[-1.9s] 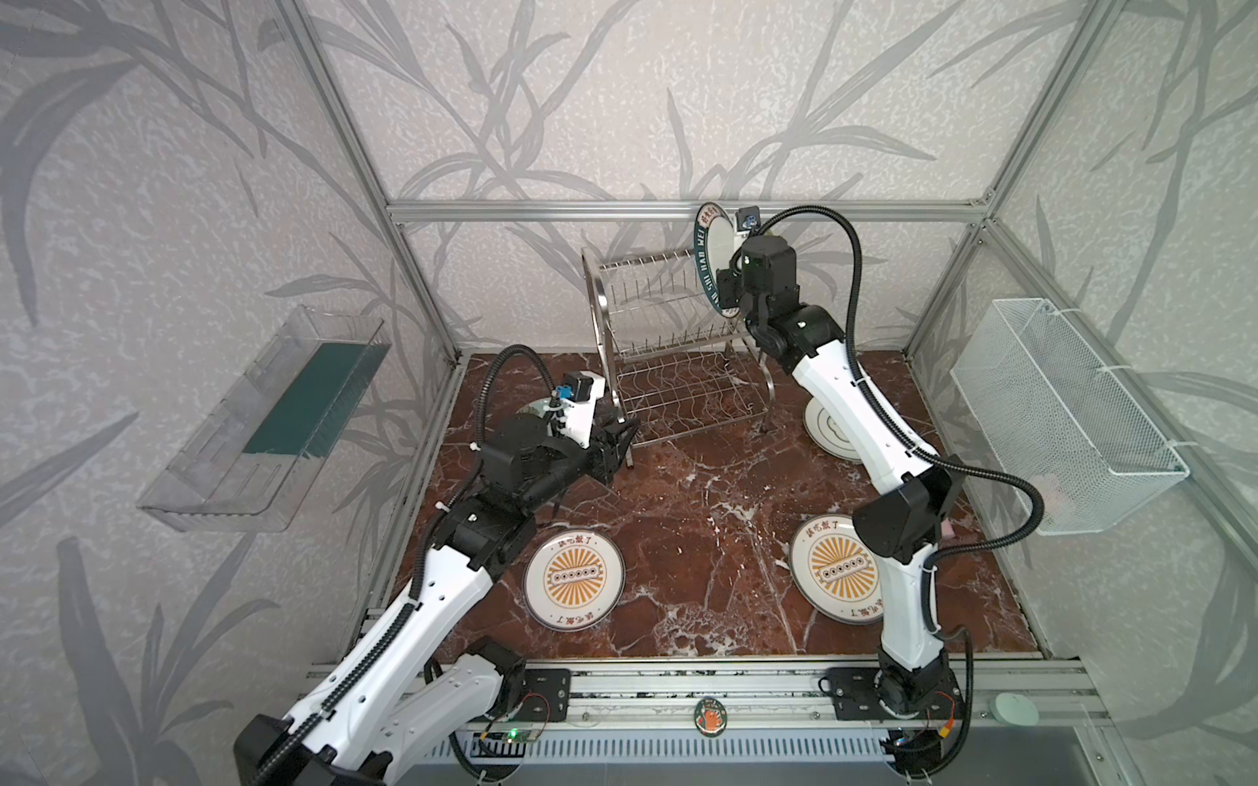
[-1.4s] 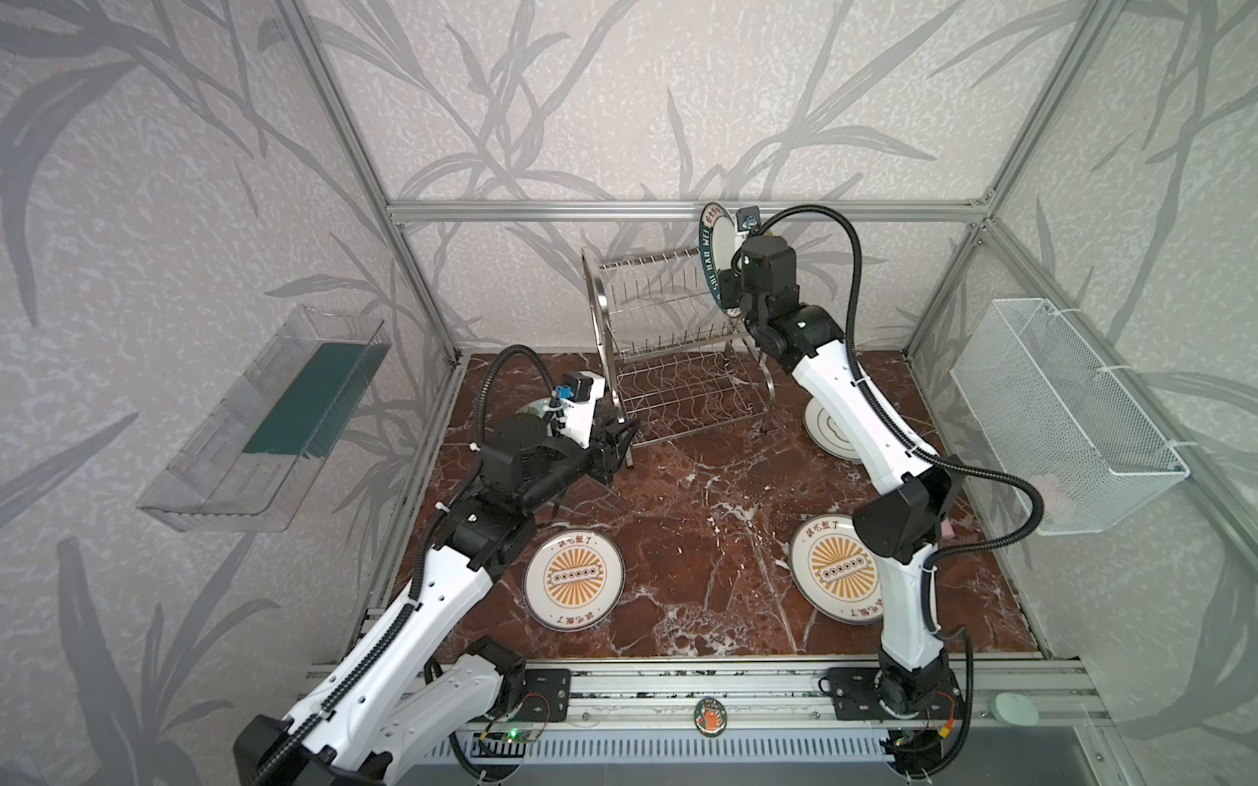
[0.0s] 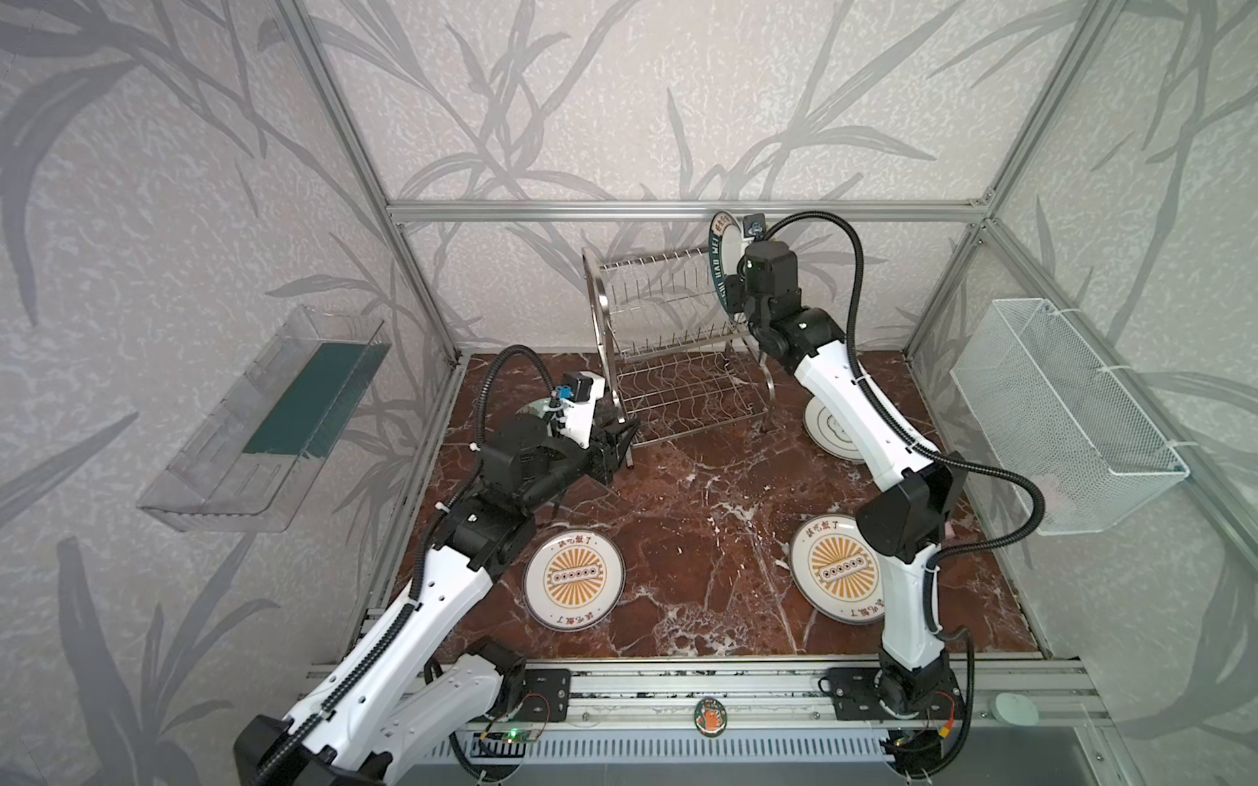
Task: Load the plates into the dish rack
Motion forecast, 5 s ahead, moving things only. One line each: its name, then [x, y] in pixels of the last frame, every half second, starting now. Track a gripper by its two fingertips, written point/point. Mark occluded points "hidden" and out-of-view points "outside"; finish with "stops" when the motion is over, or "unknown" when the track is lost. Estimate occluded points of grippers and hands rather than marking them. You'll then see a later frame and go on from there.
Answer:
robot's left gripper: [622, 413]/[640, 422] [621, 413]/[639, 422] [622, 413]/[640, 422] [620, 414]/[638, 422] [619, 416]/[637, 424] [612, 427]/[631, 431] [607, 463]/[626, 463] [612, 479]/[630, 478] [628, 490]/[645, 489] [661, 497]/[678, 499] [668, 500]/[685, 502]
robot's right gripper: [749, 267]/[756, 266] [746, 261]/[764, 258] [749, 242]/[784, 236] [757, 245]/[798, 239] [771, 311]/[808, 309] [770, 370]/[805, 369] [771, 413]/[803, 414] [782, 439]/[813, 442] [813, 445]/[843, 454] [828, 450]/[858, 461] [824, 424]/[851, 433]

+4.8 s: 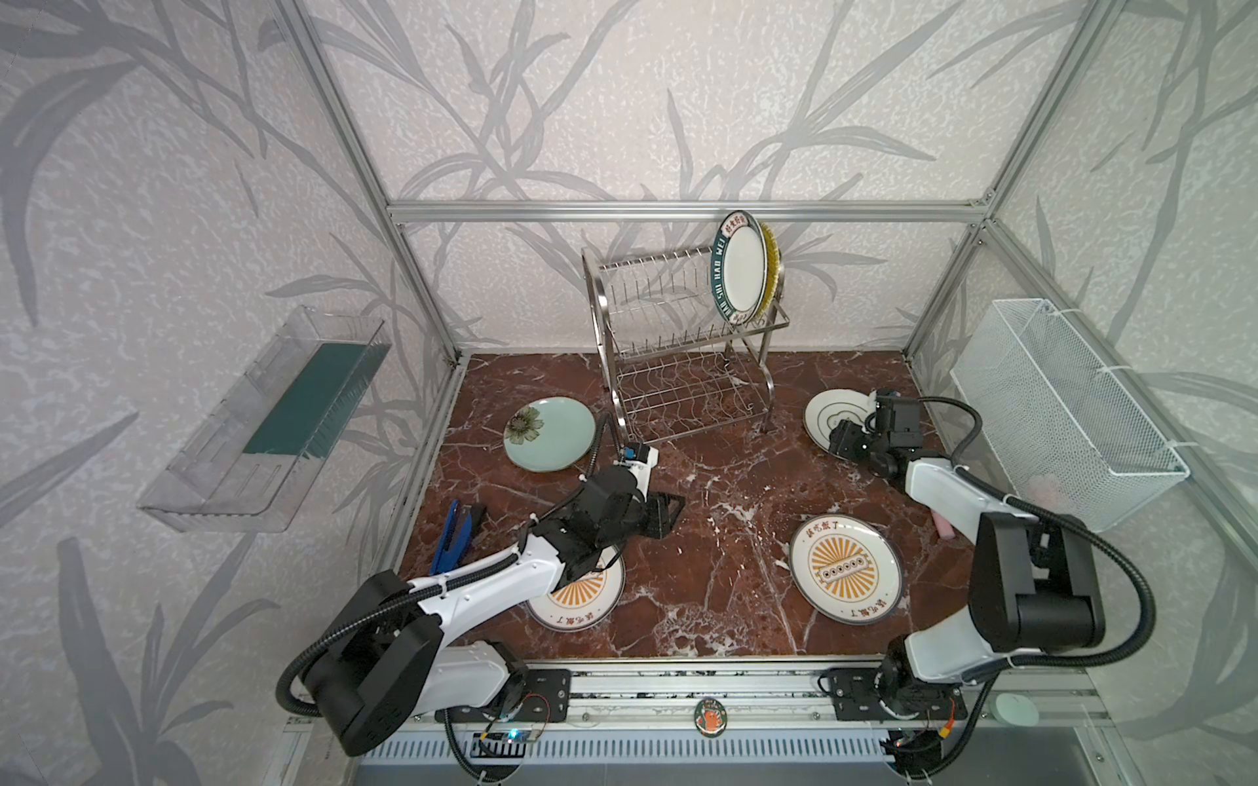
robot's right gripper: [830, 434]/[858, 445] [809, 422]/[835, 430] [802, 433]/[827, 442] [798, 436]/[824, 443] [790, 441]/[815, 447] [787, 451]/[811, 457] [808, 437]/[833, 445] [857, 445]/[879, 463] [856, 451]/[870, 469] [854, 449]/[864, 468] [853, 448]/[858, 461]

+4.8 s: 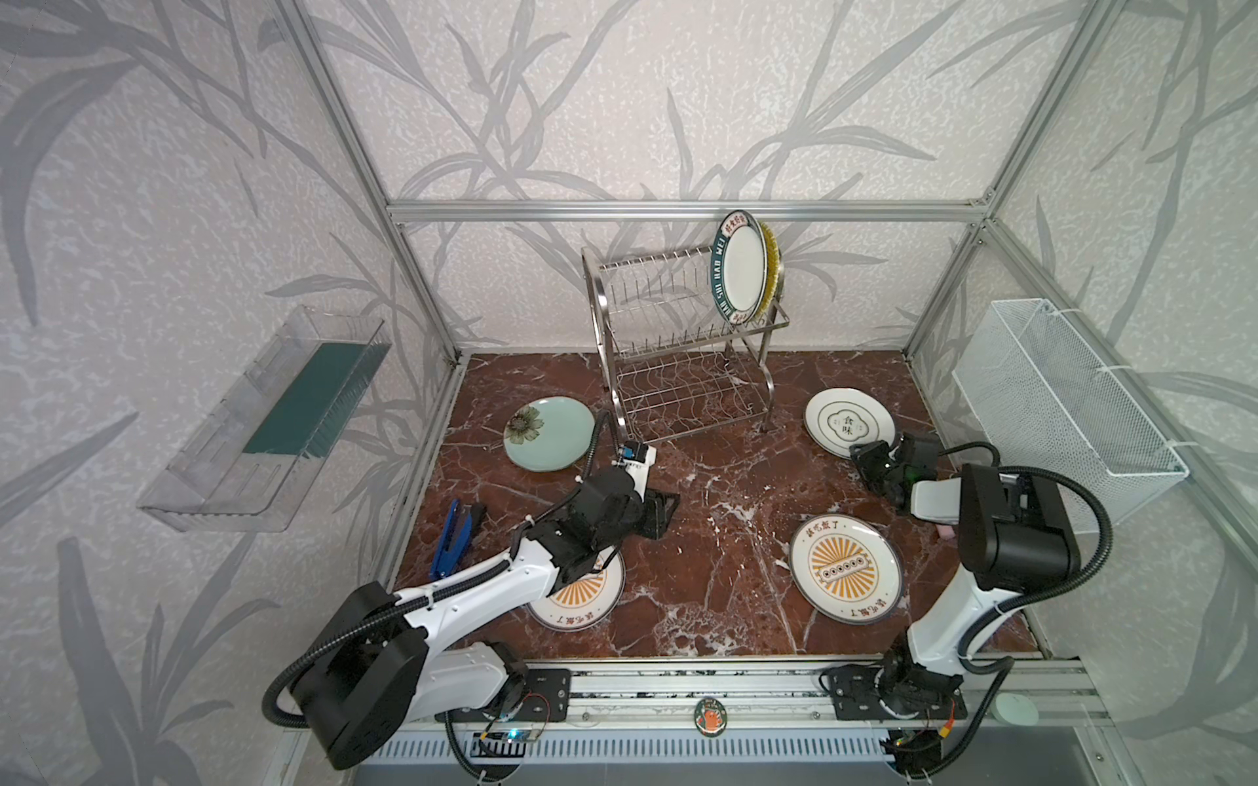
white plate with black emblem: [849, 424] [844, 422] [837, 421] [830, 421] [826, 421] [824, 421] [830, 415] [830, 418] [830, 409] [798, 416] [762, 427]
robot's left gripper: [661, 495]/[679, 499] [661, 495]/[679, 499] [661, 494]/[678, 498] [660, 493]/[677, 498] [659, 494]/[676, 498] [656, 495]/[674, 499] [653, 494]/[671, 498] [651, 483]/[670, 487] [639, 470]/[658, 473] [623, 463]/[642, 464] [615, 460]/[635, 461]
robot's right gripper: [853, 448]/[859, 463] [853, 449]/[855, 457] [849, 449]/[849, 452] [843, 450]/[845, 456] [842, 444]/[844, 450] [843, 446]/[843, 448] [846, 443]/[846, 446] [846, 451]/[846, 453] [850, 440]/[850, 442] [831, 435]/[832, 436] [799, 445]/[801, 447]

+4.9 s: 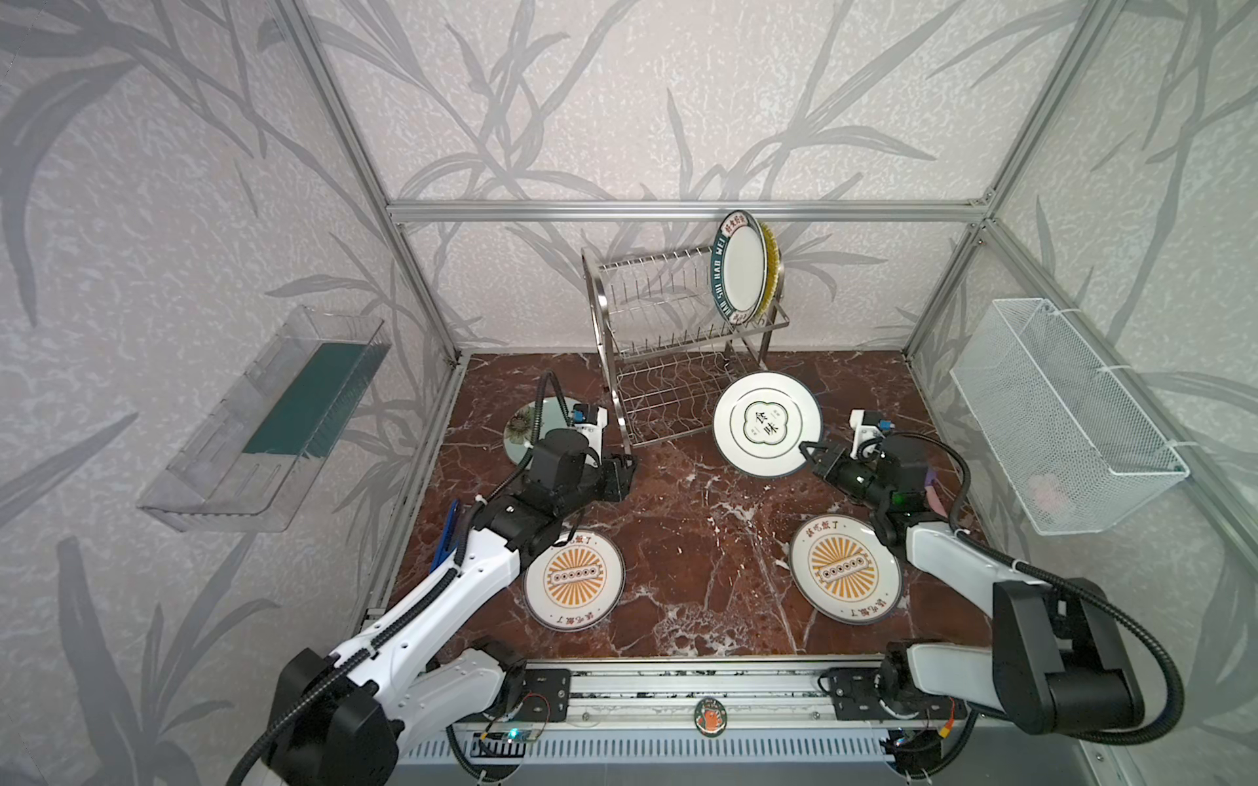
white plate with black emblem: [767, 424] [745, 439] [717, 450] [700, 460] [696, 458] [696, 456] [693, 443] stops
robot's left gripper: [616, 459]/[636, 460] [628, 462]/[647, 463] [644, 462]/[661, 463] [652, 457]/[664, 458] [656, 456]/[657, 456] [655, 454]/[655, 454] [649, 445]/[649, 445] [647, 442]/[647, 442] [646, 438]/[646, 438] [642, 441]/[643, 441] [635, 444]/[646, 443]
robot's right gripper: [801, 445]/[803, 446] [786, 451]/[787, 452] [758, 455]/[759, 455] [741, 460]/[742, 460] [737, 460]/[738, 460] [737, 454]/[738, 454] [729, 442]/[732, 441] [711, 444]/[715, 445] stops

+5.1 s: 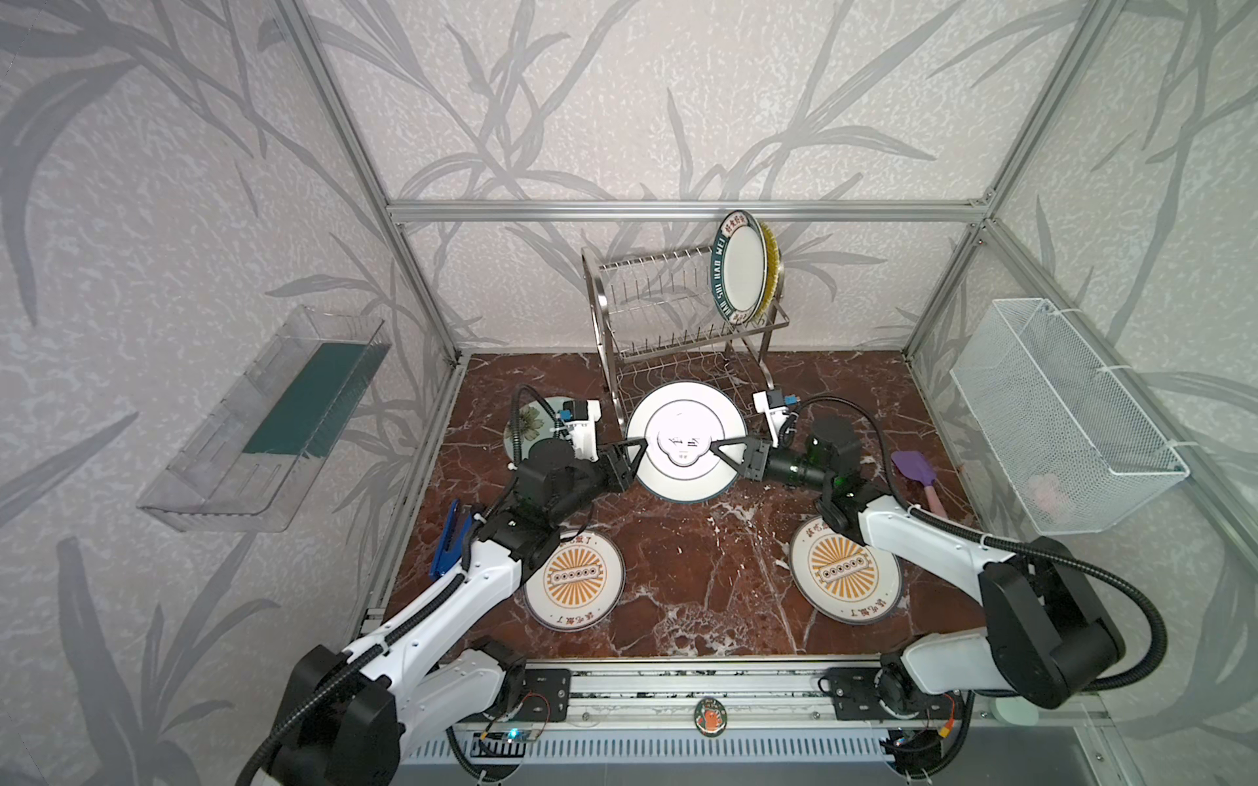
white plate with black emblem: [686, 440] [702, 438] [710, 436] [722, 415] [745, 369] [757, 310] [742, 280] [730, 265] [713, 260] [703, 262] [702, 263]
robot's left gripper: [634, 443]/[646, 443] [631, 438]/[646, 439] [632, 422]/[649, 423] [627, 402]/[647, 408] [614, 418]/[634, 427] stops
robot's right gripper: [711, 446]/[713, 446] [727, 443]/[729, 443] [737, 442]/[739, 441] [748, 425]/[750, 424] [772, 381]/[775, 380] [787, 318]/[792, 317] [769, 291]/[775, 290] [754, 276]/[760, 275] [734, 273]/[739, 272] stops

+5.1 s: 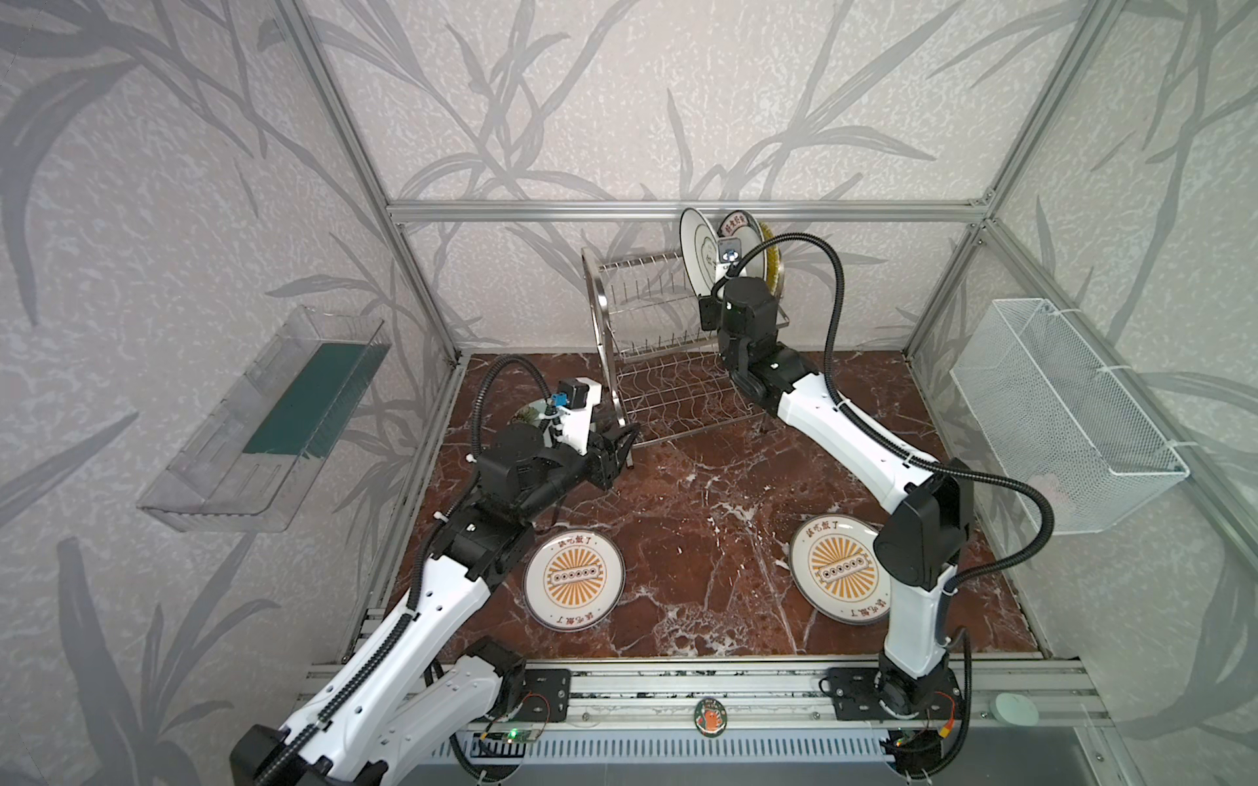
robot's right gripper: [724, 274]/[730, 273] [723, 276]/[729, 276] [721, 276]/[726, 275] [720, 275]/[725, 274] [718, 276]/[723, 275] [718, 276]/[724, 275] [715, 279]/[728, 277] [710, 275]/[737, 272] [712, 265]/[752, 260] [732, 264]/[778, 257] [786, 291]/[831, 288]

